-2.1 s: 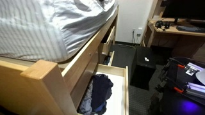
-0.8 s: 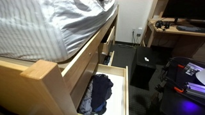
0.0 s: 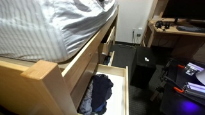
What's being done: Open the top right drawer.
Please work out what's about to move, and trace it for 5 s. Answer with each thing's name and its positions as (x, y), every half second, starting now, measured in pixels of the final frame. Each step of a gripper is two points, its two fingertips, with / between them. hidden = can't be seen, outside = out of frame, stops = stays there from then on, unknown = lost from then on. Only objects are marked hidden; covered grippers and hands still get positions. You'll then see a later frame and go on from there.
gripper: outside outside outside outside outside (165, 3)/(152, 5) (157, 27)/(146, 29) (149, 29)/(140, 30) (136, 39)/(128, 37) (129, 33)/(121, 31) (128, 34)/(120, 31)

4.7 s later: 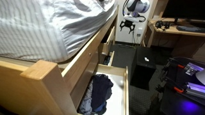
wooden drawer with dark clothes: (101, 40) (101, 40) (101, 40) (101, 40) (101, 40) (101, 40) (101, 41) (104, 41) (106, 41) (107, 42) (108, 42)
gripper: (129, 33)/(121, 31) (125, 36)/(118, 33) (121, 37)/(115, 34) (121, 36)/(115, 32) (114, 41)/(108, 37) (113, 42)/(107, 38) (114, 43)/(108, 40) (118, 44)/(112, 42) (126, 38)/(120, 38) (132, 38)/(126, 40) (129, 36)/(123, 36)

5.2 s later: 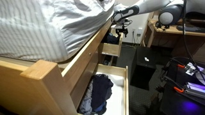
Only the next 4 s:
wooden drawer with dark clothes: (109, 42) (109, 42) (110, 42) (115, 43) (118, 43) stops
gripper: (126, 37)/(119, 37) (124, 41)/(117, 40) (128, 42)/(122, 41) (135, 42)/(129, 42) (137, 43)/(132, 43) (136, 43)/(132, 42) (134, 41)/(131, 40) (125, 29)/(123, 26) (120, 22)/(119, 18)

